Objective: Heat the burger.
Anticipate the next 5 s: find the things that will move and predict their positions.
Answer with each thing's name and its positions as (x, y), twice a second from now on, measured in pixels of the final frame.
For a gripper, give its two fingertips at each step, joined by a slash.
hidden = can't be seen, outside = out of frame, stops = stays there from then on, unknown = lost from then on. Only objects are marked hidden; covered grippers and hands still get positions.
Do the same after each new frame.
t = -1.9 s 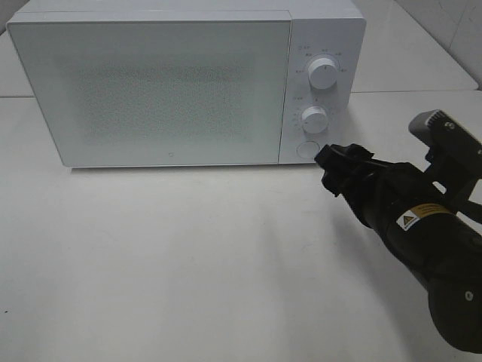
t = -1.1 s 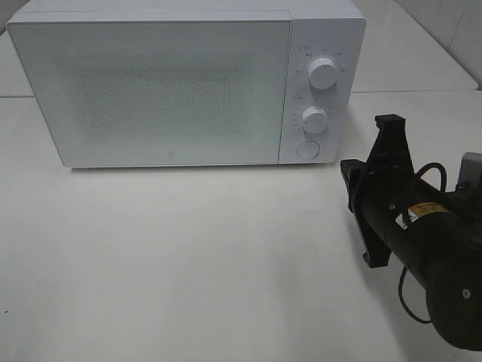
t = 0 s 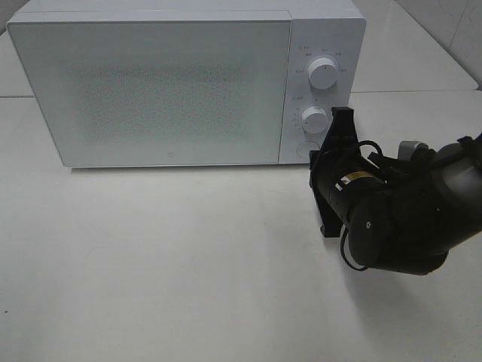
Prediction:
white microwave door: (157, 92) (157, 92) (157, 92) (151, 106) (145, 121) (120, 146) (79, 171) (75, 172) stops
right gripper: (313, 152)/(313, 158) (311, 149)/(311, 155) (307, 147)/(308, 152) (306, 147)/(306, 152) (305, 146)/(306, 152) (304, 146)/(305, 152) (304, 146)/(305, 152) (304, 146)/(305, 152) (309, 145)/(310, 150) (308, 153)/(310, 158) (302, 152)/(308, 166)

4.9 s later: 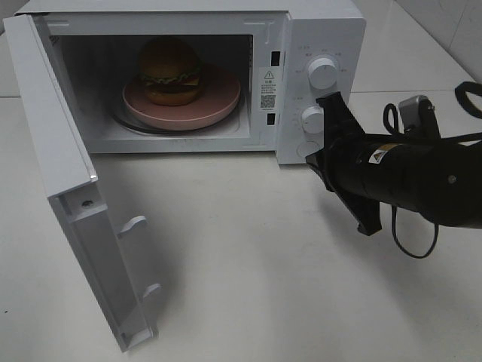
right gripper: (307, 157)/(310, 162) (283, 135)/(300, 182) (267, 173)/(295, 201) (312, 240)/(316, 264) (331, 204)/(336, 244) (321, 182)/(329, 241) (309, 151)/(318, 225) (285, 112)/(294, 179) (252, 94)/(261, 156) (219, 86)/(227, 143) (200, 85)/(208, 139)

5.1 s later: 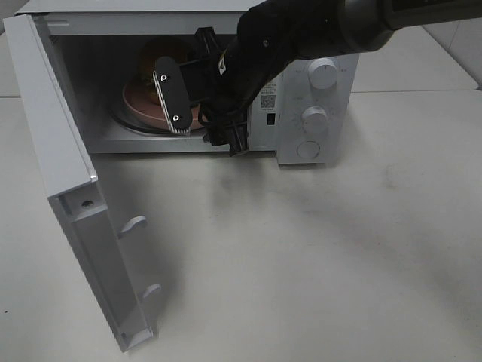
pink plate: (182, 97) (182, 97) (182, 97) (184, 97) (178, 98) (168, 98) (166, 102) (175, 107) (191, 118) (217, 133) (244, 149)
burger: (170, 72) (170, 72) (170, 72) (172, 72) (166, 71) (155, 71) (151, 73) (158, 79) (174, 89) (200, 101) (226, 112)
right gripper: (196, 84)/(204, 138) (191, 89)/(198, 137) (186, 97)/(190, 134) (188, 112)/(189, 130) (187, 118)/(188, 128) (185, 119)/(186, 129) (190, 122)/(192, 132) (205, 130)/(206, 139) (226, 143)/(227, 153) (258, 162)/(259, 172) (290, 181)/(291, 192)

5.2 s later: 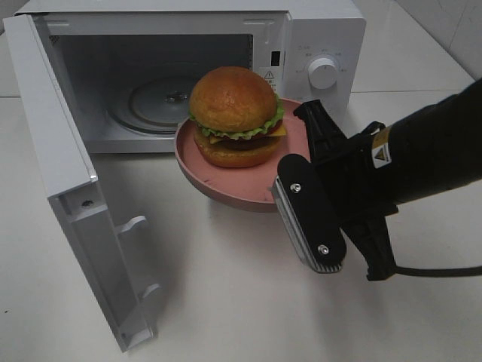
pink plate: (255, 155) (301, 174) (351, 186) (406, 183) (460, 174) hidden hidden hidden hidden hidden hidden
burger: (236, 117) (277, 130) (324, 135) (385, 131) (452, 125) hidden hidden hidden hidden hidden hidden
right gripper: (303, 189)/(304, 200) (341, 223)/(346, 238) (384, 244)/(391, 262) (414, 244)/(420, 262) outside outside outside outside outside outside outside

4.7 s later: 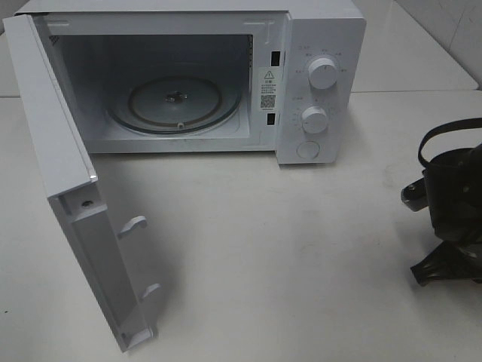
right gripper: outside outside (473, 235)/(462, 260) (438, 224)/(426, 258) (445, 205)/(431, 249) outside outside outside outside outside outside

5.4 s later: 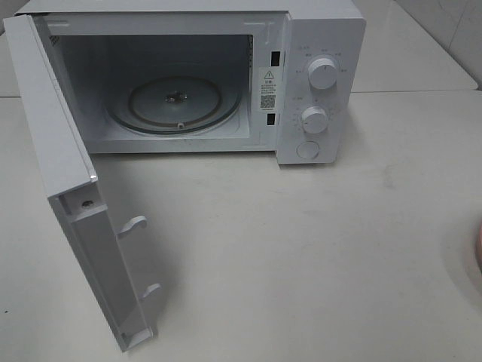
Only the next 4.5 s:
white microwave door: (75, 172) (75, 172) (75, 172) (75, 172) (75, 172) (84, 167) (113, 149) (155, 109) (157, 96) (157, 92)
left gripper: outside outside outside outside outside outside (64, 124)/(67, 131) (114, 97)/(117, 103) (161, 85)/(166, 89) (194, 94)/(200, 98)

